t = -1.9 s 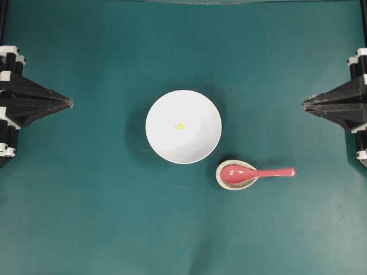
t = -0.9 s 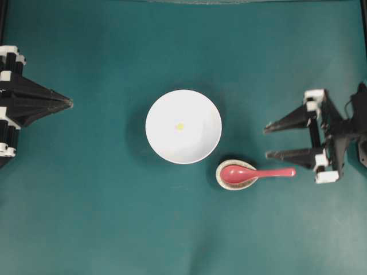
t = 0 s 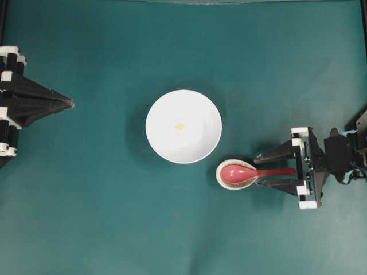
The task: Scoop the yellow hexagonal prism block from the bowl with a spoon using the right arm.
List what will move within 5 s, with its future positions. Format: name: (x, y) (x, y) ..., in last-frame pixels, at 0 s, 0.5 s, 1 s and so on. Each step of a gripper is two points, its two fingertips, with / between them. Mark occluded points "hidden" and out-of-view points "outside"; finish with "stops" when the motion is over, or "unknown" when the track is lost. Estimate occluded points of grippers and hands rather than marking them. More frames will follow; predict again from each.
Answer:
right gripper: (255, 160)/(256, 183) (259, 162)/(261, 183) (262, 164)/(264, 183) (262, 166)/(264, 181) (262, 166)/(263, 177) (262, 166)/(263, 177) (263, 166)/(264, 178) (264, 166)/(265, 178) (264, 165)/(265, 178) (263, 164)/(265, 176) (263, 161)/(264, 174)

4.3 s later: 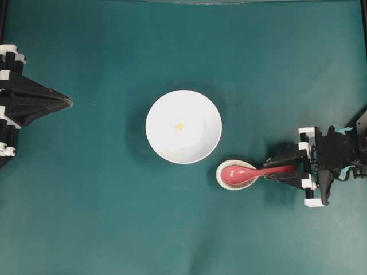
red spoon: (255, 172) (253, 171) (251, 170) (248, 168) (231, 151) (214, 134) (205, 123) (207, 120) (209, 122) (206, 127) (200, 126)
right gripper: (264, 164)/(265, 177) (263, 162)/(264, 175) (262, 160)/(263, 173) (261, 158)/(262, 171) (245, 142)/(245, 153) (228, 127)/(228, 135) (218, 117)/(217, 123) (218, 115)/(217, 121) (218, 117)/(216, 124) (214, 122)/(212, 128) (208, 121)/(207, 127)

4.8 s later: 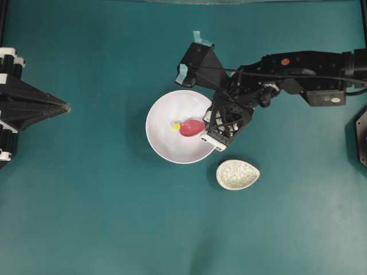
red spoon: (202, 126) (197, 125) (192, 124) (186, 123) (182, 123) (180, 123) (180, 123) (179, 122) (179, 114) (194, 102) (202, 103)
yellow hexagonal block: (177, 126) (171, 125) (166, 125) (160, 124) (159, 124) (158, 124) (157, 123) (156, 122) (154, 114) (172, 104) (184, 104)
right gripper: (210, 121)/(209, 128) (205, 121)/(204, 127) (200, 120)/(198, 126) (195, 119)/(193, 125) (191, 119)/(189, 126) (189, 119)/(187, 126) (188, 119)/(186, 125) (187, 118)/(185, 124) (188, 111)/(186, 116) (209, 96)/(208, 107) (219, 98)/(218, 108)

